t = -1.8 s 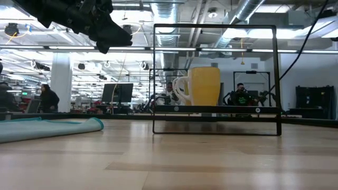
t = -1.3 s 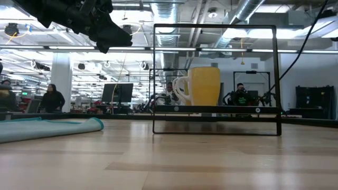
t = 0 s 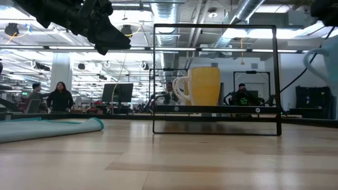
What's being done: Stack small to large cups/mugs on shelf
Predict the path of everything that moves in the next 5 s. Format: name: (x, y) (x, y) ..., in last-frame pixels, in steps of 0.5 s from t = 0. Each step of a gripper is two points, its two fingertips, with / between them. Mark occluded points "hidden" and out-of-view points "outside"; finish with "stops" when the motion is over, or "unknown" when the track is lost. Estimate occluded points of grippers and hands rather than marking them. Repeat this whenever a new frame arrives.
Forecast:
light blue mug: (337, 66) (294, 69) (246, 72) (225, 66) (221, 74) (215, 77) (215, 79) (213, 79) (210, 79) stops
robot's left gripper: (130, 47)/(130, 43) (130, 47)/(130, 43) (130, 48)/(129, 44) (129, 50)/(128, 45) (127, 53)/(126, 49) stops
robot's right gripper: outside (309, 61)/(311, 62) (261, 68)/(262, 69) (234, 61)/(236, 62) (235, 72)/(236, 73) (232, 73)/(234, 74) (231, 72)/(235, 74) (226, 71)/(231, 73) (226, 71)/(230, 73) (225, 71)/(230, 73) (223, 68)/(234, 74)

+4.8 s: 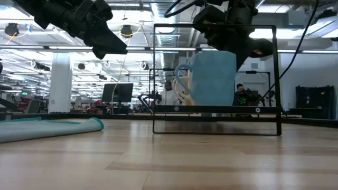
robot's left gripper: (127, 52)/(126, 48) (127, 52)/(126, 48) (127, 52)/(126, 48) (130, 49)/(129, 44) (138, 15)/(139, 10) (134, 38)/(135, 34) (121, 59)/(123, 55) (108, 59)/(111, 55) (93, 66)/(97, 64) (81, 66)/(85, 65) (83, 64)/(87, 63)
robot's right gripper: (223, 69)/(232, 74) (223, 68)/(234, 74) (222, 55)/(233, 63) (224, 23)/(230, 30) outside/(237, 2) (249, 4)/(250, 10) (261, 19)/(261, 25) (263, 33)/(264, 38) (263, 45)/(267, 49) (268, 57)/(273, 59) (270, 64)/(275, 65)

